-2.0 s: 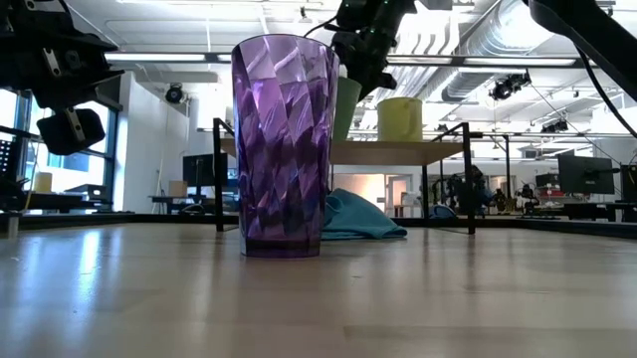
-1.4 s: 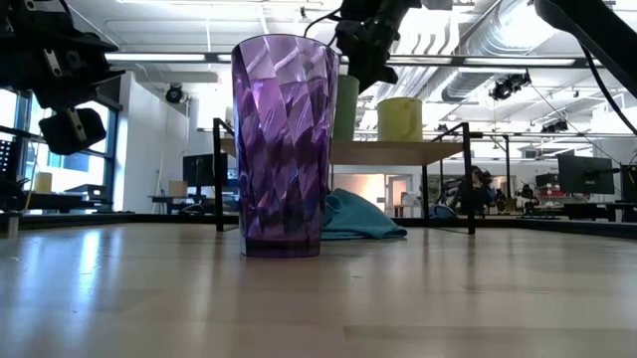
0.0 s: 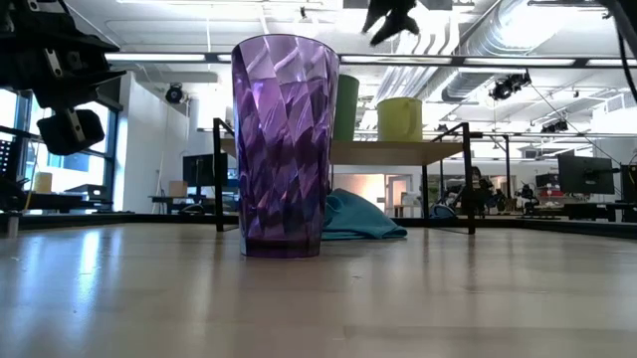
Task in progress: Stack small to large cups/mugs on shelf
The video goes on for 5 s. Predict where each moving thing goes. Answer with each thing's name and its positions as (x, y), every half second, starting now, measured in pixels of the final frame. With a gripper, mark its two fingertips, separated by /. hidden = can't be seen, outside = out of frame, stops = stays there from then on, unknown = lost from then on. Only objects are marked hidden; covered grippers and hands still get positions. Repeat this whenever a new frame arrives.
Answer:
purple faceted tumbler: (285, 145) (285, 145) (285, 145) (285, 145) (285, 145) (285, 145) (285, 145) (285, 145) (292, 132) (303, 111) (312, 85)
robot's left gripper: (121, 71)/(117, 53) (121, 61)/(117, 43) (152, 30)/(146, 12) (220, 8)/outside (258, 32)/(258, 21) (260, 53)/(262, 41) (264, 72)/(272, 47) (270, 78)/(284, 37) (278, 114)/(295, 78) (285, 117)/(292, 107) (291, 88)/(292, 87)
robot's right gripper: (361, 35)/(369, 47) outside outside outside outside outside outside outside outside outside outside

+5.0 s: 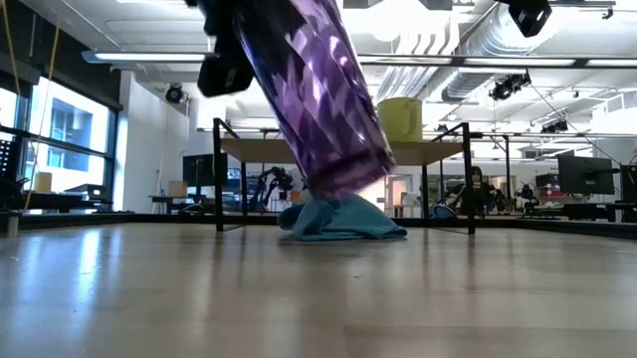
purple faceted tumbler: (312, 85) (299, 54) (282, 60) (265, 76) (263, 94) (263, 94) (266, 94) stops
robot's left gripper: (291, 88)/(292, 87) (282, 39)/(282, 39) (272, 55)/(272, 55) (252, 63)/(252, 63) (253, 85)/(253, 85) (251, 87)/(252, 86) (257, 80)/(260, 79) (256, 73)/(257, 72) (259, 72)/(261, 71) stops
robot's right gripper: outside outside outside outside/(477, 3) outside/(476, 4) outside/(476, 6) outside/(477, 9) outside/(477, 11) outside/(473, 20) stops

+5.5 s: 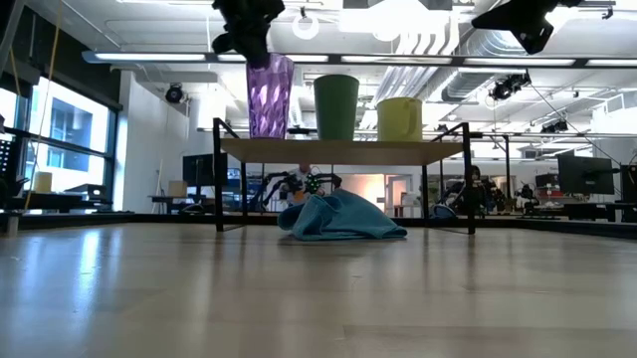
robot's left gripper: (264, 70)/(266, 69) (260, 3)/(261, 2) outside outside outside outside (185, 52)/(186, 49) (185, 97)/(186, 94) (168, 108)/(170, 106) (154, 123)/(156, 120) (156, 135)/(158, 133)
robot's right gripper: outside/(474, 21) outside/(476, 19) outside outside outside outside outside outside outside stops

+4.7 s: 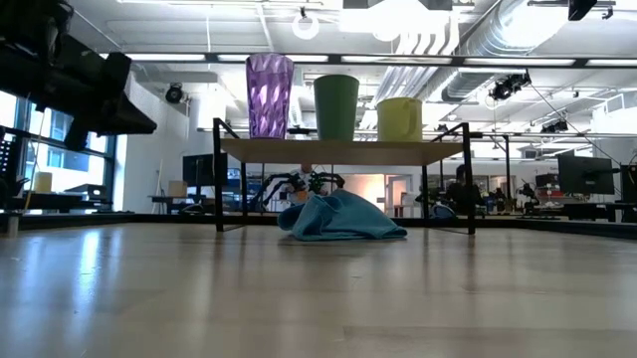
robot's left gripper: (153, 131)/(155, 129) (160, 131)/(162, 128) (170, 115)/(170, 111) (169, 109)/(170, 104) (168, 101)/(168, 96) (172, 100)/(172, 95) (185, 91)/(185, 86) (171, 92)/(170, 87) (166, 85)/(165, 80) (152, 75)/(149, 69) (153, 87)/(150, 81)
robot's right gripper: outside outside outside outside outside (539, 8)/(511, 36) (537, 21)/(508, 48) (528, 32)/(502, 58) (526, 40)/(501, 65) (525, 47)/(501, 73) (522, 83)/(500, 106)

